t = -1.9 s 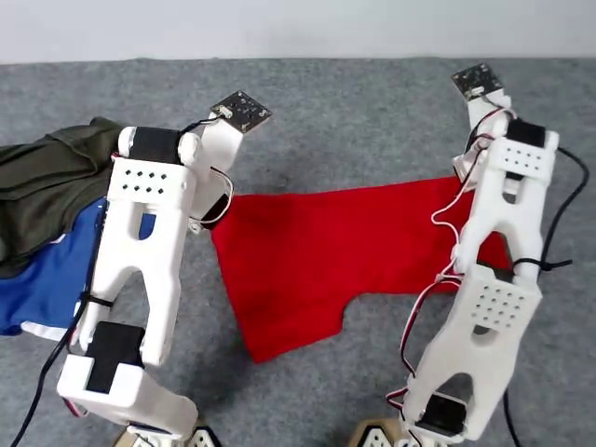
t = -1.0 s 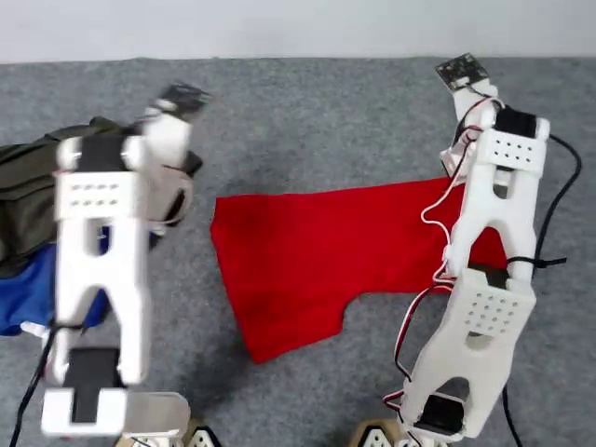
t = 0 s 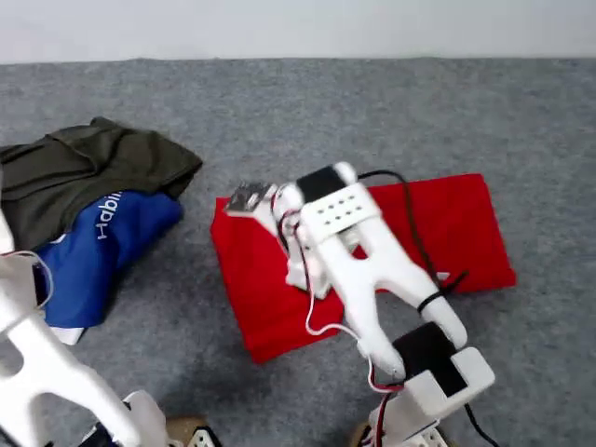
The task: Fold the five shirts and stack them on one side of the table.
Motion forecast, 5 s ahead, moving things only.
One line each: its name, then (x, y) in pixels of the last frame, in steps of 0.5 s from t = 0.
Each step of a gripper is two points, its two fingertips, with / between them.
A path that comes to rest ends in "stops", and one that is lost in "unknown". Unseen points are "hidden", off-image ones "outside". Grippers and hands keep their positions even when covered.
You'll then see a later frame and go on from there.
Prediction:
red shirt: (348, 253) (348, 254) (348, 255) (348, 255) (351, 252) (353, 247) (356, 244) (358, 241) stops
right gripper: (322, 298)/(335, 279) (315, 312)/(325, 297) (307, 326)/(315, 315) (281, 359)/(287, 341) (274, 338)/(280, 323) (273, 304)/(278, 294) (272, 272)/(276, 265) (270, 244)/(275, 238) (271, 225)/(278, 218) (280, 234)/(291, 221) (280, 216)/(289, 207)

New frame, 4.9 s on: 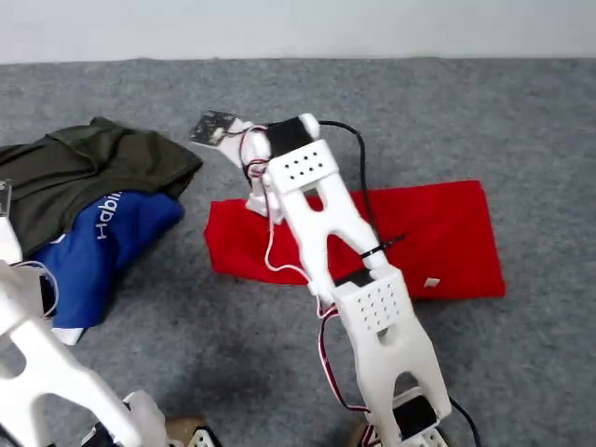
red shirt: (359, 239) (359, 239) (359, 239) (359, 239) (359, 239) (366, 240) (383, 243) (386, 244) (342, 240) (316, 239) (313, 239)
left gripper: (48, 293)/(28, 296) (48, 293)/(27, 296) (48, 296)/(28, 299) (56, 318)/(38, 320) (65, 333)/(47, 335) (65, 333)/(46, 335) (63, 331)/(44, 333) stops
right gripper: (274, 214)/(283, 205) (303, 225)/(314, 215) (337, 230)/(351, 220) (400, 226)/(418, 217) (447, 237)/(467, 229) (460, 237)/(477, 232) (480, 239)/(491, 235) (474, 234)/(481, 231) (372, 211)/(378, 207) (296, 215)/(302, 209) (278, 218)/(285, 212)

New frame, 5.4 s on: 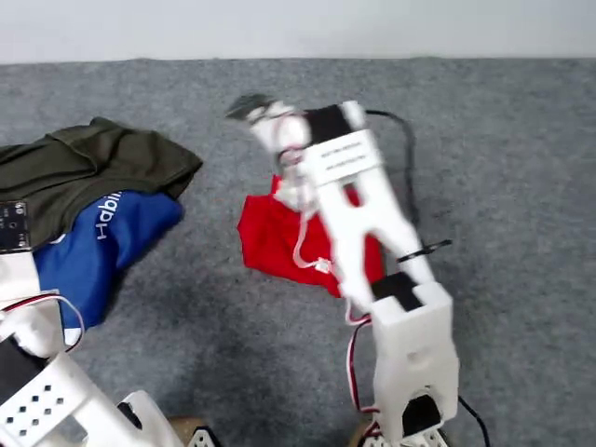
red shirt: (313, 237) (313, 237) (307, 238) (305, 241) (305, 241) (305, 241) (306, 241) (309, 241) (343, 244) (376, 233) (384, 224)
right gripper: (302, 216)/(311, 209) (372, 216)/(384, 203) (266, 268)/(276, 257) (281, 242)/(291, 231) (297, 241)/(312, 230) (312, 239)/(332, 229) (324, 253)/(355, 243) (333, 271)/(373, 261) (381, 262)/(406, 247) (423, 228)/(435, 208) (423, 198)/(436, 184)

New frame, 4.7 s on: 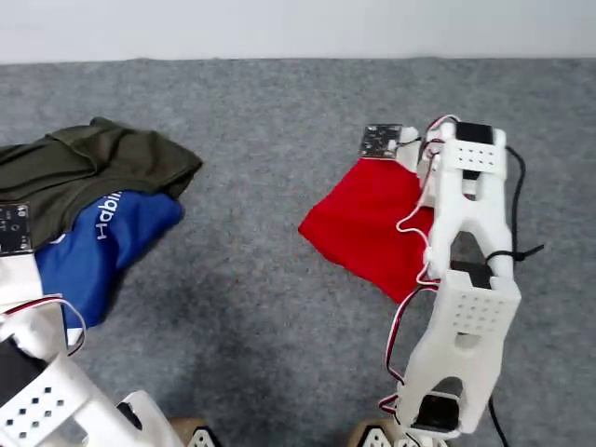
red shirt: (384, 224) (384, 224) (383, 223) (383, 221) (382, 220) (481, 237) (542, 249) (546, 253) (548, 256) stops
right gripper: (432, 209)/(438, 188) (417, 191)/(434, 181) (404, 187)/(427, 183) (396, 202)/(414, 200) (387, 218)/(400, 216) (490, 232)/(501, 231) (554, 242)/(564, 242) (555, 255)/(571, 259) (549, 281)/(577, 298) (567, 273)/(586, 282) (576, 262)/(590, 267)

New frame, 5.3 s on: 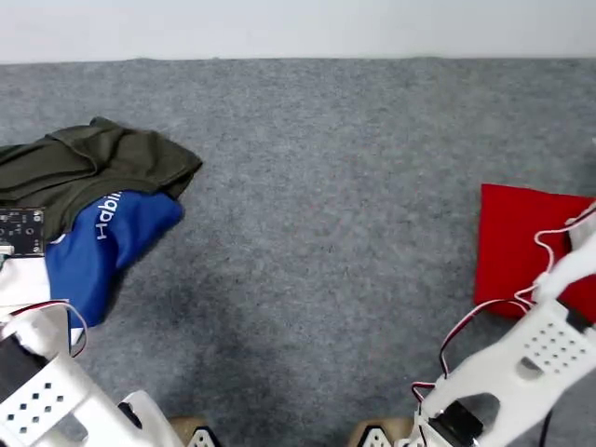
dark olive green shirt: (79, 179) (79, 179) (79, 179) (79, 179) (80, 178) (107, 181) (178, 198) (265, 222) (298, 232) stops
left gripper: (65, 333)/(47, 334) (59, 316)/(40, 316) (51, 260)/(22, 248) (43, 245)/(18, 223) (37, 232)/(21, 212) (89, 196)/(83, 191) (200, 181)/(192, 177) (267, 210)/(257, 203) (324, 271)/(296, 245) (354, 321)/(317, 277) (347, 318)/(318, 284)
right gripper: (574, 253)/(589, 259) (547, 295)/(564, 301) (515, 323)/(532, 329) (507, 331)/(523, 336) (501, 337)/(518, 343) stops

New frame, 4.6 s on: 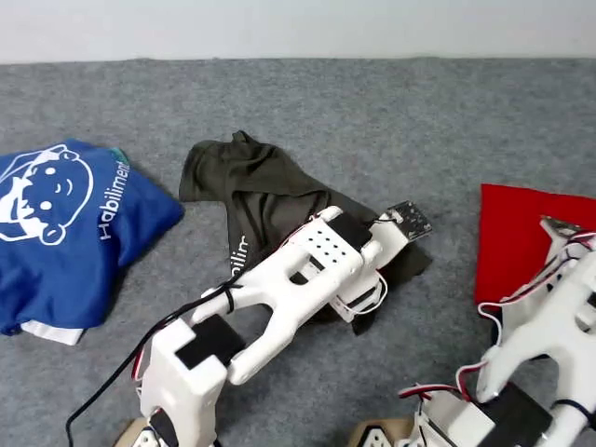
dark olive green shirt: (298, 233) (298, 233) (298, 233) (295, 225) (279, 222) (257, 230) (253, 233) (249, 224) (244, 217) stops
left gripper: (359, 330)/(321, 283) (343, 315)/(317, 284) (334, 306)/(321, 293) (304, 263)/(298, 258) (212, 214)/(207, 209) (157, 208)/(151, 203) (150, 214)/(145, 210) stops
right gripper: (501, 337)/(518, 343) (501, 337)/(518, 343) (501, 337)/(518, 343) (501, 336)/(518, 342) (457, 316)/(476, 315) (378, 311)/(396, 297) (327, 291)/(344, 274) (320, 237)/(332, 225) (320, 189)/(328, 183) (308, 225)/(322, 213) (301, 281)/(318, 264)

